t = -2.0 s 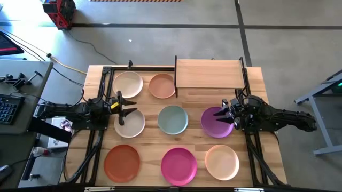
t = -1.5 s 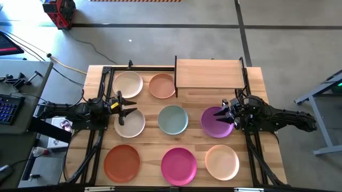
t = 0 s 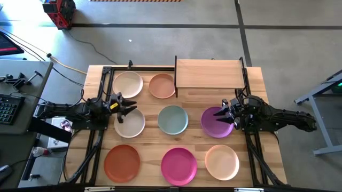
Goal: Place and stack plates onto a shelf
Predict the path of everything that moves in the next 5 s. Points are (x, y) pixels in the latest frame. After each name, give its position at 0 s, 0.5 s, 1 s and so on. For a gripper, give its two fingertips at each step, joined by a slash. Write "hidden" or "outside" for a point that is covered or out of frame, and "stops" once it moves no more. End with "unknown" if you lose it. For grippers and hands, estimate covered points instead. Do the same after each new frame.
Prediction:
robot's left gripper: (137, 103)/(137, 107) (134, 97)/(135, 101) (129, 91)/(129, 94) (122, 83)/(122, 85) (112, 72)/(112, 75) (119, 69)/(120, 72) (130, 74)/(132, 77) (137, 77)/(139, 81) (140, 79)/(143, 83) stops
robot's right gripper: (216, 119)/(214, 116) (216, 119)/(214, 116) (215, 118)/(213, 114) (215, 103)/(214, 100) (231, 95)/(228, 91) (231, 91)/(230, 87) (216, 106)/(218, 103) (210, 119)/(212, 117) (207, 126)/(210, 123) (203, 131)/(206, 128) (204, 132)/(207, 128)

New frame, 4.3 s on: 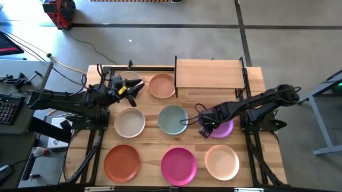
purple plate: (217, 122) (217, 122) (217, 122) (216, 120) (212, 120) (207, 120) (207, 107) (211, 86) (217, 76) (222, 75) (226, 74)
robot's right gripper: (205, 130)/(208, 127) (204, 132)/(207, 128) (204, 131)/(206, 129) (206, 132)/(206, 132) (205, 131)/(205, 131) (206, 127)/(206, 127) (209, 120)/(209, 120) (215, 100)/(215, 100) (217, 93)/(217, 93) (219, 90)/(219, 90) (222, 87)/(222, 87)

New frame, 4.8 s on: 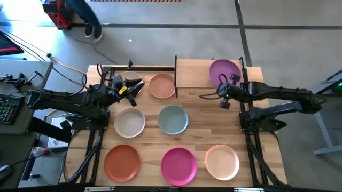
robot's left gripper: (142, 80)/(144, 83) (142, 80)/(144, 83) (142, 80)/(144, 83) (143, 81)/(145, 84) (145, 87)/(146, 91) (142, 113)/(143, 117) (138, 138)/(137, 143) (136, 146)/(135, 151) (134, 147)/(133, 151) (133, 146)/(131, 151) (132, 148)/(131, 150)
robot's right gripper: (221, 88)/(221, 88) (222, 88)/(222, 88) (222, 89)/(223, 87) (220, 87)/(221, 83) (216, 84)/(218, 80) stops

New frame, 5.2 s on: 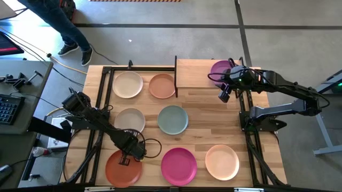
rust-red plate: (123, 168) (131, 154) (139, 139) (148, 125) (159, 115) (171, 106) (183, 96) (186, 94) (187, 94) (189, 97) (193, 98)
robot's left gripper: (131, 150)/(131, 150) (130, 143)/(130, 143) (136, 125)/(136, 125) (147, 109)/(147, 109) (161, 94)/(161, 94) (169, 85)/(169, 85) (168, 82)/(168, 82) (170, 82)/(170, 82) (173, 83)/(173, 83) (176, 88)/(177, 89) (178, 86)/(180, 88)
robot's right gripper: (216, 84)/(218, 81) (216, 85)/(218, 82) (215, 87)/(217, 84) (214, 89)/(216, 85) (206, 92)/(208, 86) (199, 96)/(200, 91) (198, 92)/(200, 87) (198, 89)/(200, 86) (201, 87)/(201, 87) (202, 88)/(202, 88) (205, 87)/(205, 87)

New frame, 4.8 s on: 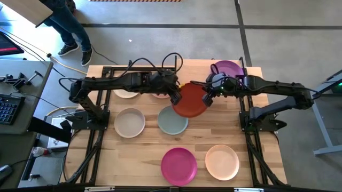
rust-red plate: (190, 100) (197, 96) (209, 83) (220, 75) (228, 72) (229, 71) (228, 71) (228, 71) (227, 72) stops
robot's left gripper: (179, 87)/(181, 89) (175, 82)/(177, 85) (170, 82)/(172, 86) (163, 87)/(165, 90) (160, 88)/(161, 92) stops
robot's right gripper: (203, 88)/(203, 88) (211, 84)/(211, 84) (226, 73)/(226, 73) (238, 70)/(238, 70) (244, 75)/(244, 75) (241, 80)/(241, 80) (241, 80)/(241, 80) (241, 79)/(241, 79) (240, 80)/(240, 80) (239, 79)/(241, 81) (239, 81)/(241, 83)

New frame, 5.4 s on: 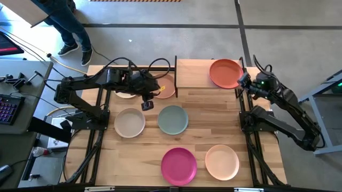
cream plate: (128, 85) (128, 85) (128, 85) (128, 85) (128, 85) (128, 85) (127, 85) (125, 85) (126, 82) (133, 71) (140, 60)
robot's left gripper: (155, 90)/(156, 94) (147, 92)/(149, 96) (137, 89)/(139, 92) (134, 92)/(137, 94) (134, 95)/(136, 97) (133, 95)/(135, 97) (133, 96)/(134, 97) (133, 96)/(133, 96) (134, 92)/(134, 92) (137, 79)/(137, 79) (143, 74)/(143, 74)
robot's right gripper: (237, 81)/(238, 83) (229, 76)/(229, 76) (232, 73)/(231, 72) (232, 73)/(231, 72) (228, 72)/(227, 71) (228, 72)/(227, 71) (228, 72)/(227, 71) (228, 72)/(227, 71) (228, 72)/(227, 71) (228, 70)/(228, 69) (234, 65)/(233, 62)

